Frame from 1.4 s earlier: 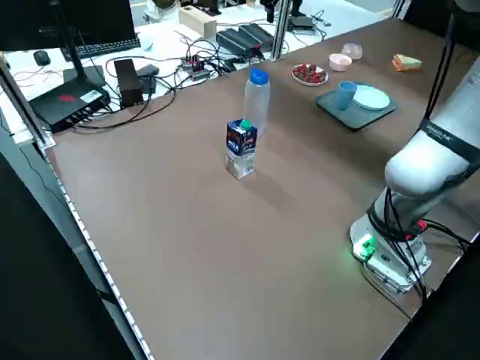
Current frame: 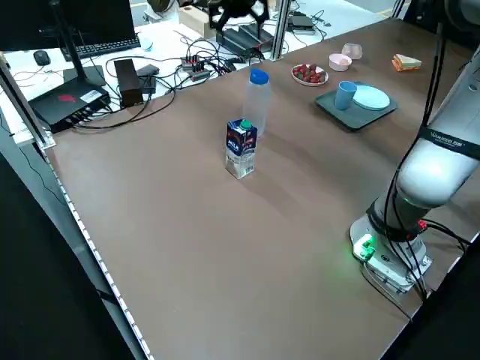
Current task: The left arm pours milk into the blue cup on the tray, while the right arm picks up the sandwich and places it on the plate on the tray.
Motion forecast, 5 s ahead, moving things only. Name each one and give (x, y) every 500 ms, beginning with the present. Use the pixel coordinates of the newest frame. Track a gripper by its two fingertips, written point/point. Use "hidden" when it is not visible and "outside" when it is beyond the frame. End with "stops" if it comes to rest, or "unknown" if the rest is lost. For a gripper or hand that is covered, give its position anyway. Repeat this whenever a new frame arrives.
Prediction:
left gripper: (218, 32)/(260, 28) (213, 61)/(247, 64) (208, 91)/(233, 101) (205, 116)/(224, 133) (209, 127)/(229, 147) (212, 136)/(232, 157) (215, 145)/(235, 167) (218, 151)/(238, 174) (221, 149)/(241, 171) (224, 147)/(244, 169) (227, 146)/(246, 166)
right gripper: outside outside outside outside (398, 39)/(404, 48) (400, 45)/(405, 54) (401, 52)/(406, 60) (401, 58)/(404, 65) (391, 59)/(394, 66) (380, 60)/(384, 66) (373, 66)/(377, 73)

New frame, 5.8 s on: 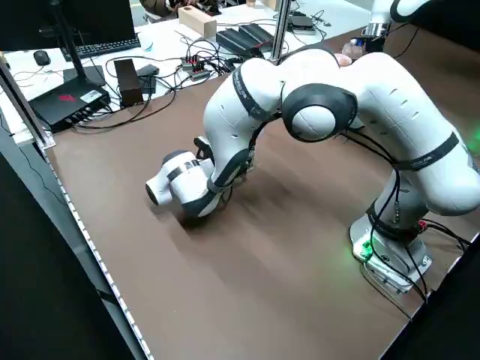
blue and white milk carton: (241, 148) (238, 139) (234, 130) (244, 100) (261, 56) (283, 34) (309, 39) (334, 45) (337, 63) (338, 66) (338, 70)
left gripper: (234, 147)/(248, 160) (231, 138)/(245, 150) (227, 128)/(242, 140) (235, 99)/(249, 112) (251, 55)/(263, 70) (270, 33)/(283, 49) (295, 35)/(310, 50) (319, 37)/(336, 53) (326, 57)/(342, 72) (327, 60)/(343, 76) (328, 63)/(344, 79)
right gripper: (368, 88)/(373, 96) (372, 68)/(377, 76) (375, 49)/(380, 55) outside outside outside outside outside outside outside outside

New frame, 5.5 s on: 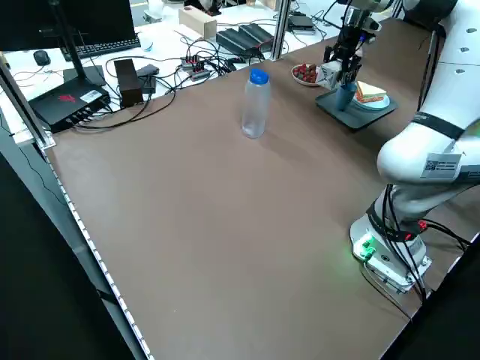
blue and white milk carton: (338, 73) (338, 73) (336, 62) (323, 46) (304, 31) (269, 57) (243, 92) (241, 119) (241, 131) (241, 139) (241, 142)
left gripper: (329, 66)/(345, 83) (328, 67)/(344, 84) (325, 57)/(341, 73) (311, 43)/(326, 58) (292, 30)/(306, 44) (258, 56)/(273, 70) (234, 90)/(250, 104) (231, 116)/(247, 130) (232, 128)/(247, 143) (232, 137)/(248, 152) (225, 128)/(242, 144)

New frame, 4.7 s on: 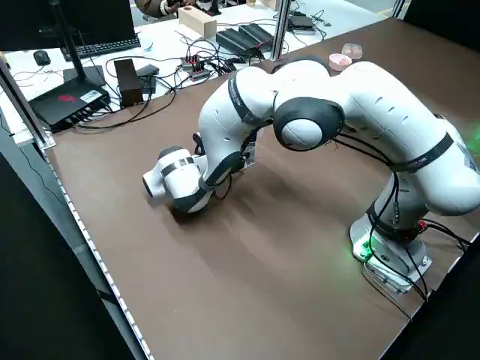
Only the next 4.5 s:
left gripper: (233, 140)/(248, 155) (222, 121)/(238, 139) (211, 103)/(228, 123) (210, 82)/(229, 101) (249, 52)/(273, 57) (270, 35)/(295, 33) (279, 25)/(304, 22) (286, 17)/(311, 13) (284, 16)/(308, 13) (281, 16)/(306, 13)

